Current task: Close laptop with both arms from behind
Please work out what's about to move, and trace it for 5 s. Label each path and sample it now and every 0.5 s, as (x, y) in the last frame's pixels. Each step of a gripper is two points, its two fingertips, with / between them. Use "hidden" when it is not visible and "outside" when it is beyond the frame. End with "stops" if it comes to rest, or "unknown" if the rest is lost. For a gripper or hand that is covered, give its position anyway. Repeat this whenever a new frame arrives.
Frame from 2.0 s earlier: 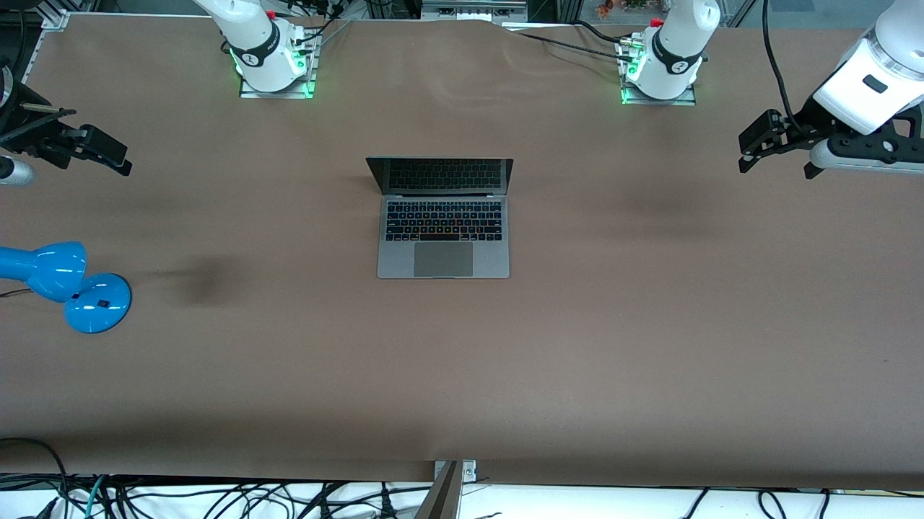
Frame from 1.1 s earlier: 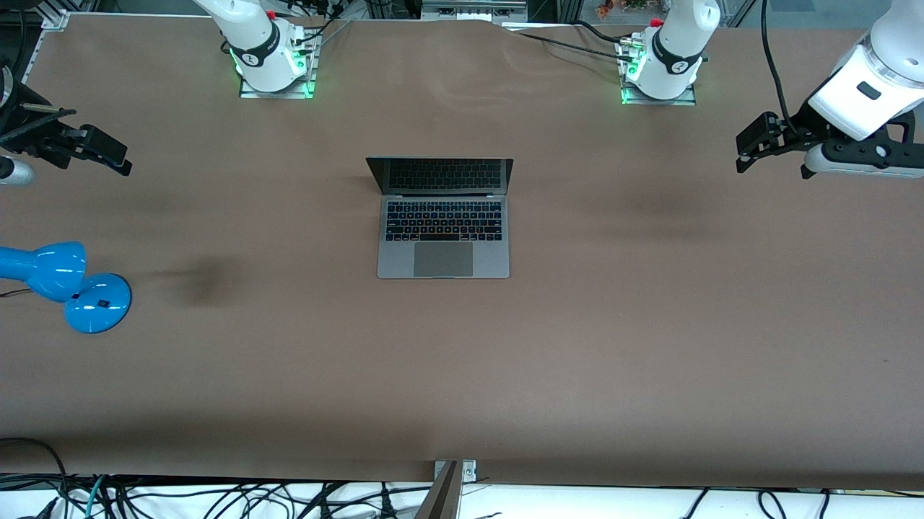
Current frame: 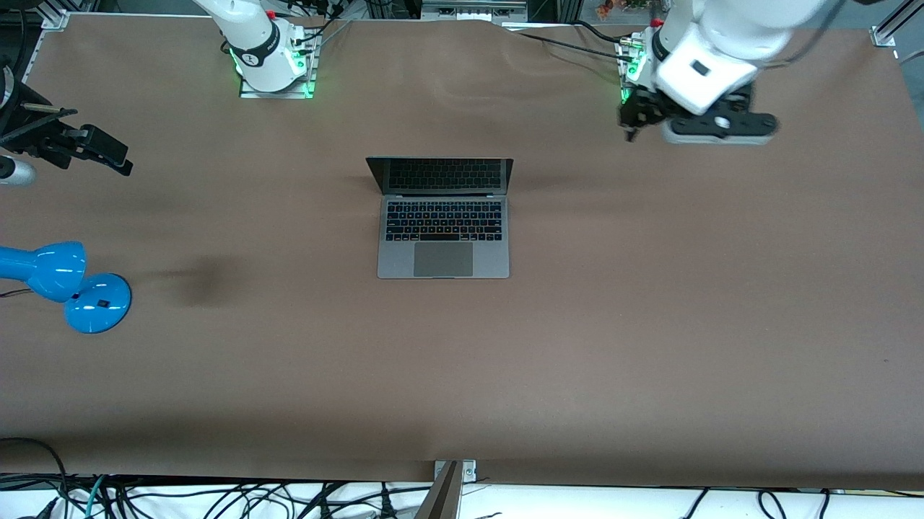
grey laptop: (442, 218) (442, 218) (442, 218) (442, 218) (442, 218) (442, 218) (442, 220) (442, 222) (443, 229) stops
robot's left gripper: (631, 137)/(689, 136) (556, 110)/(609, 105) (523, 91)/(567, 86) (508, 88)/(556, 84) (509, 96)/(537, 93) (506, 105)/(506, 105) (496, 119)/(496, 119) (498, 146)/(498, 146) (499, 166)/(499, 166) (500, 186)/(501, 186) (501, 210)/(501, 210)
robot's right gripper: (71, 164)/(127, 170) (72, 164)/(128, 170) (145, 158)/(201, 156) (204, 134)/(245, 129) (308, 118)/(310, 118) (365, 120)/(366, 120) (386, 138)/(386, 138) (384, 159)/(385, 159) (384, 175)/(385, 175) (382, 199)/(383, 198) (382, 219)/(382, 219)

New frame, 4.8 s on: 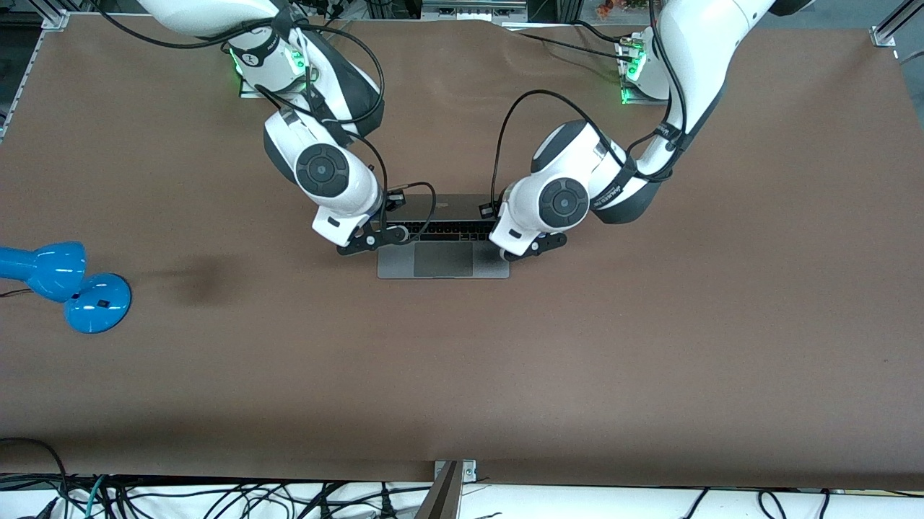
robot's left gripper: (501, 202)/(501, 202) (501, 217)/(502, 217) (501, 227)/(502, 227) (501, 240)/(501, 240) (502, 247)/(502, 247) (501, 249)/(503, 248) (492, 260)/(517, 250) (504, 262)/(543, 250) (552, 248)/(597, 239) (624, 222)/(675, 215) (688, 200)/(742, 195)
robot's right gripper: (381, 212)/(382, 212) (379, 227)/(379, 227) (381, 242)/(382, 242) (382, 256)/(382, 256) (383, 263)/(383, 263) (383, 269)/(383, 269) (370, 270)/(383, 267) (332, 260)/(375, 253) (266, 258)/(312, 257) (203, 267)/(251, 267) (105, 238)/(161, 243)

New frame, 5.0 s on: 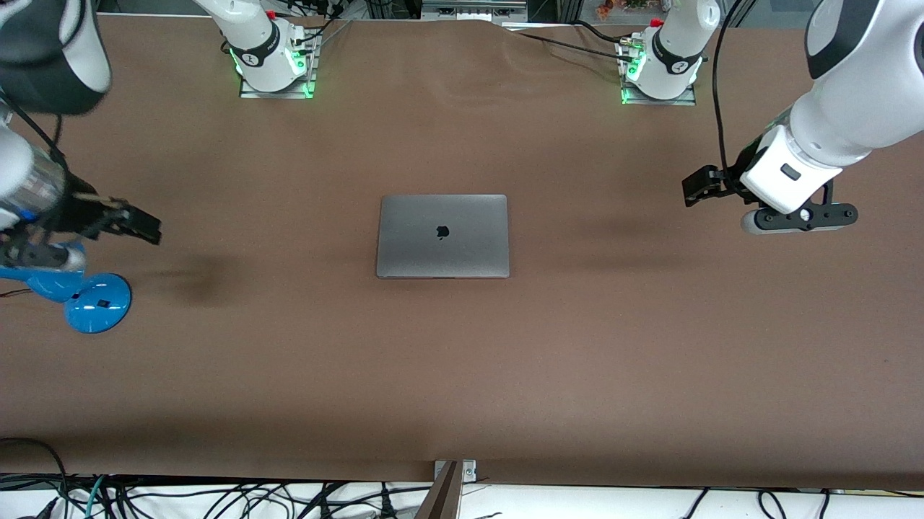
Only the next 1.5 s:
robot's left gripper: (689, 199)/(744, 195) (721, 190)/(778, 188) (722, 164)/(783, 165) (733, 166)/(794, 166)
robot's right gripper: (100, 234)/(156, 239) (48, 167)/(110, 174) (64, 176)/(123, 181) (70, 177)/(128, 182)

